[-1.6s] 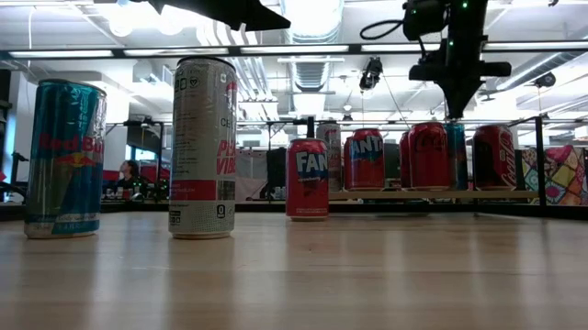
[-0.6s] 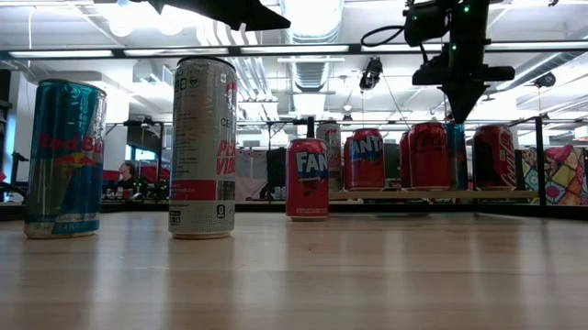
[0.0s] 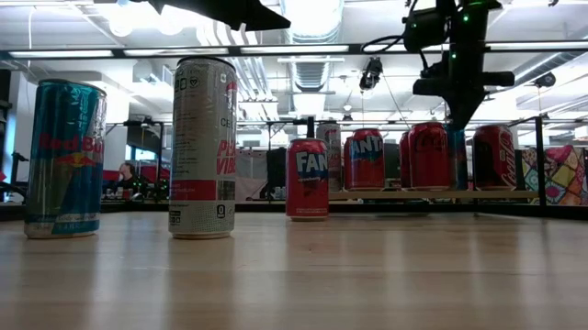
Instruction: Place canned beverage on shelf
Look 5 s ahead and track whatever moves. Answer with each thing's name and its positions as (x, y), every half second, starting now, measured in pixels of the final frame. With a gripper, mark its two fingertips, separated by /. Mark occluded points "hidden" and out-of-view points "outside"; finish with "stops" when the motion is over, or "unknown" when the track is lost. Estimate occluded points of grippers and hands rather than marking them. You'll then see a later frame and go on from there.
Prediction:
robot's left gripper: (286, 23)/(287, 25) (286, 23)/(287, 25) (283, 17)/(285, 17) (279, 18)/(280, 17) (280, 17)/(279, 11) (281, 11)/outside (277, 11)/outside (277, 12)/outside (277, 12)/outside (275, 17)/outside (275, 17)/outside
robot's right gripper: (461, 129)/(461, 129) (458, 128)/(458, 128) (451, 119)/(451, 119) (451, 98)/(451, 98) (419, 71)/(419, 71) (386, 32)/(386, 32) (379, 30)/(379, 30) (322, 49)/(322, 49) (310, 79)/(310, 79) (316, 104)/(316, 104) (318, 115)/(318, 115)

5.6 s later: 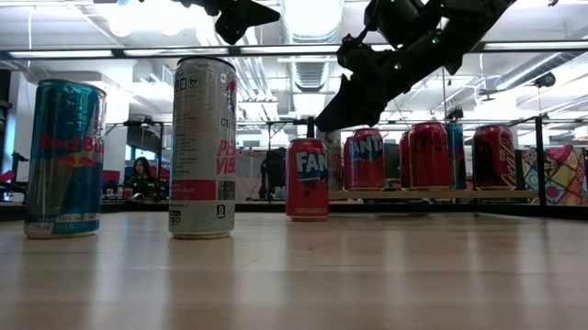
red Fanta can: (307, 180) (307, 180) (307, 180) (307, 180) (307, 180) (309, 171) (327, 138) (343, 140) (358, 143) (367, 143) (360, 136)
robot's right gripper: (317, 123)/(320, 128) (315, 132)/(323, 138) (308, 159)/(319, 161) (304, 159)/(317, 160) (300, 165)/(312, 165) (303, 153)/(314, 156) (320, 119)/(331, 127) (349, 125)/(369, 134) (357, 127)/(379, 134) (356, 126)/(378, 132) (347, 109)/(368, 117)

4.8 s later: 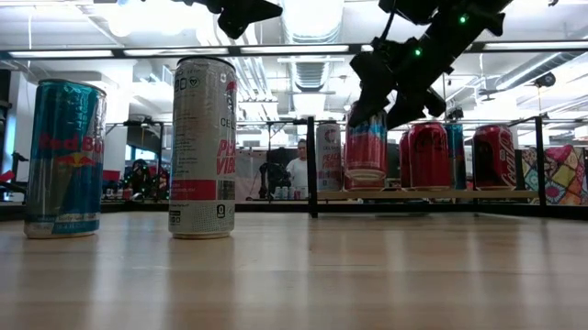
red Fanta can: (366, 141) (352, 128) (366, 140) (374, 146) (380, 150) (379, 149) (381, 151) stops
robot's right gripper: (355, 123)/(376, 129) (341, 109)/(363, 115) (352, 125)/(376, 123) (365, 137)/(391, 134) (366, 139)/(392, 135) (364, 137)/(390, 134) (365, 139)/(393, 136) (367, 144)/(396, 140) stops

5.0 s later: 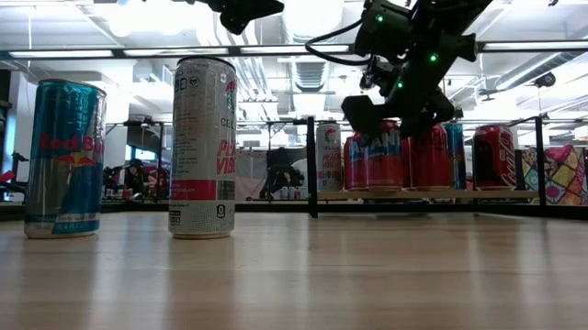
robot's right gripper: (364, 145)/(395, 140) (361, 142)/(391, 137) (360, 136)/(389, 130) (348, 115)/(376, 109) (337, 71)/(356, 71) (398, 77)/(400, 78) (412, 106)/(412, 106) (409, 129)/(409, 129) (400, 138)/(400, 138) (394, 137)/(394, 137) (394, 137)/(394, 137)

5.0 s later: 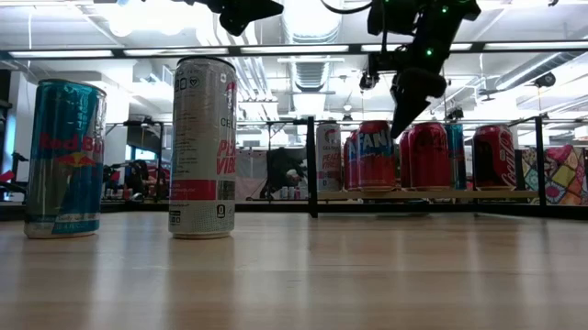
robot's right gripper: (394, 137)/(394, 137) (387, 134)/(387, 134) (384, 125)/(384, 125) (368, 98)/(368, 98) (369, 121)/(369, 121) (371, 126)/(371, 126) (373, 129)/(373, 129) stops

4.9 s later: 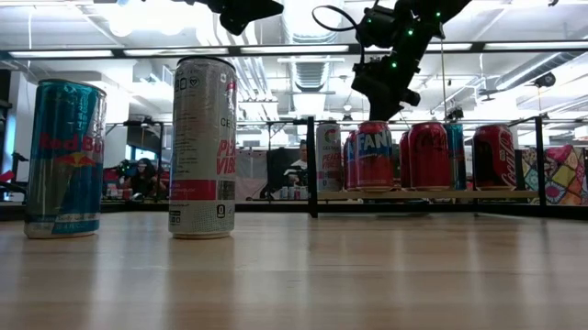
robot's right gripper: (372, 131)/(372, 131) (372, 131)/(372, 131) (368, 126)/(368, 126) (370, 128)/(370, 128) (373, 130)/(373, 130) (373, 131)/(373, 131) (374, 131)/(374, 131) (374, 129)/(374, 129) (365, 102)/(365, 102) (381, 99)/(381, 99) (391, 114)/(391, 114)

